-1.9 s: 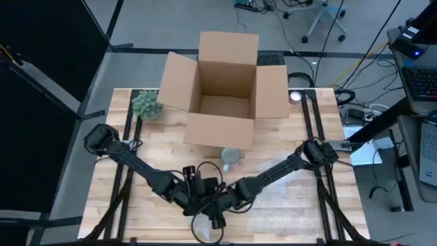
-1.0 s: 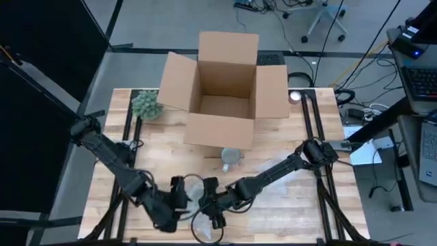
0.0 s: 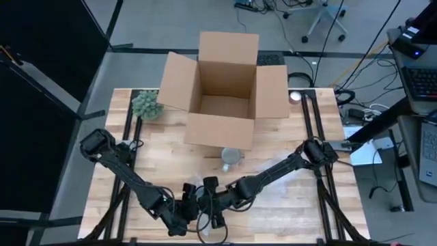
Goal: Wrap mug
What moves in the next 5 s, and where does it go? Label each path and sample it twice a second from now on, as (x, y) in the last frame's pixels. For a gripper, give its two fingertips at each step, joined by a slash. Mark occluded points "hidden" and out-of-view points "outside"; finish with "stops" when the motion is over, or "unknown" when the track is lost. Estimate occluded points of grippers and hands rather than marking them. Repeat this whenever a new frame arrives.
bubble wrap sheet: (201, 205) (201, 202) (203, 202) (203, 202) (203, 201) (201, 200) (200, 198) (199, 196) (199, 195) stops
left gripper: (202, 200)/(201, 212) (203, 202)/(201, 208) (204, 201)/(203, 206) (204, 201)/(204, 204) (205, 200)/(204, 204) (205, 200)/(204, 204) (204, 199)/(204, 203) (201, 195)/(201, 199) (199, 191)/(199, 194) (198, 190)/(198, 193) (194, 188)/(195, 191)
right gripper: (199, 196)/(199, 204) (202, 193)/(203, 204) (199, 189)/(200, 200) (199, 187)/(201, 197) (204, 192)/(206, 203) (205, 199)/(208, 210) (200, 198)/(203, 208) (200, 200)/(201, 205) (199, 202)/(200, 206) (198, 199)/(200, 205) (194, 196)/(197, 205)

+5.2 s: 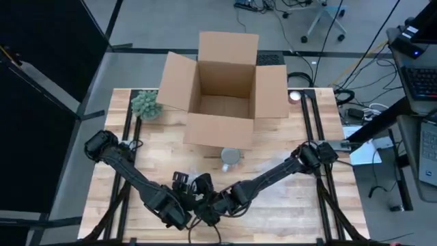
bubble wrap sheet: (196, 193) (194, 194) (194, 195) (193, 196) (192, 198) (192, 199) (191, 200) stops
left gripper: (192, 187)/(193, 191) (186, 184)/(187, 196) (185, 177)/(186, 188) (188, 175)/(189, 186) (193, 174)/(194, 185) (196, 174)/(197, 184) stops

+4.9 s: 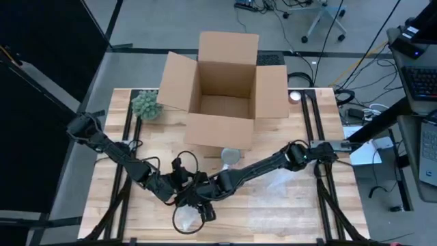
right gripper: (187, 194)/(188, 199) (188, 194)/(189, 199) (189, 191)/(190, 196) (190, 194)/(192, 200) (189, 201)/(195, 214) (189, 202)/(195, 216) (188, 199)/(193, 214) (186, 197)/(192, 212) stops

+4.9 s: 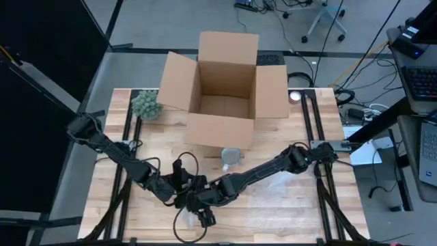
white mug: hidden hidden hidden hidden hidden (195, 192) (195, 192) (200, 175) (212, 117) (218, 87) (215, 98)
bubble wrap sheet: (193, 200) (193, 200) (193, 200) (193, 200) (193, 200) (193, 199) (195, 199) (196, 184) (204, 125) (211, 90) (214, 99)
left gripper: (197, 176)/(198, 184) (197, 176)/(198, 184) (197, 176)/(198, 184) (197, 176)/(198, 184) (197, 176)/(198, 184) (196, 178)/(196, 187) (187, 181)/(187, 191) (179, 180)/(180, 190) stops
right gripper: (186, 195)/(191, 211) (184, 197)/(189, 212) (184, 197)/(189, 215) (183, 198)/(186, 216) (185, 197)/(188, 210) (188, 197)/(191, 204) (191, 196)/(192, 201) (196, 180)/(198, 185) (208, 123)/(209, 128) (213, 90)/(215, 94) (211, 97)/(215, 100)

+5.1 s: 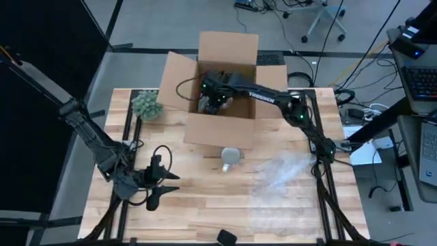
bubble wrap sheet: (280, 191) (280, 191) (280, 191) (280, 191) (280, 191) (280, 191) (280, 191) (280, 191) (267, 196) (251, 198) (241, 198)
left gripper: (180, 178)/(180, 188) (180, 178)/(180, 188) (180, 181)/(179, 191) (180, 181)/(178, 191) (181, 181)/(180, 191) (181, 181)/(180, 191) (181, 178)/(181, 188) (182, 176)/(182, 186) (188, 182)/(189, 192) (196, 186)/(197, 195) (196, 185)/(196, 195)
right gripper: (211, 100)/(214, 103) (209, 101)/(218, 105) (210, 90)/(219, 96) (247, 85)/(255, 93) (252, 142)/(259, 151) (262, 180)/(265, 191) (267, 187)/(268, 196) (265, 188)/(266, 192) (249, 195)/(249, 198) (226, 196)/(227, 197) (210, 193)/(211, 195)

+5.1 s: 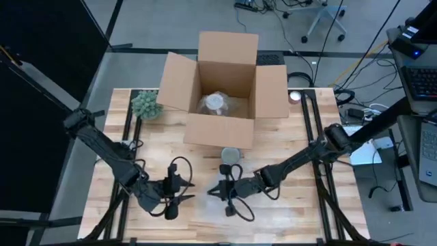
bubble wrap sheet: (240, 198) (244, 202) (249, 206) (252, 206) (247, 204) (231, 201) (224, 201) stops
left gripper: (195, 185)/(195, 195) (196, 183)/(197, 193) (197, 181)/(199, 190) (211, 191)/(212, 200) (218, 190)/(218, 197) (198, 186)/(198, 190) (182, 180)/(183, 184) (181, 177)/(182, 184) (180, 174)/(182, 184) (182, 173)/(184, 182) (184, 172)/(186, 182)
right gripper: (207, 192)/(208, 194) (214, 181)/(215, 187) (221, 170)/(222, 179) (244, 187)/(243, 199) (258, 201)/(258, 213) (262, 200)/(263, 210) (264, 190)/(265, 200) (248, 174)/(249, 185) (232, 159)/(234, 169) (226, 156)/(228, 167) (228, 163)/(229, 168)

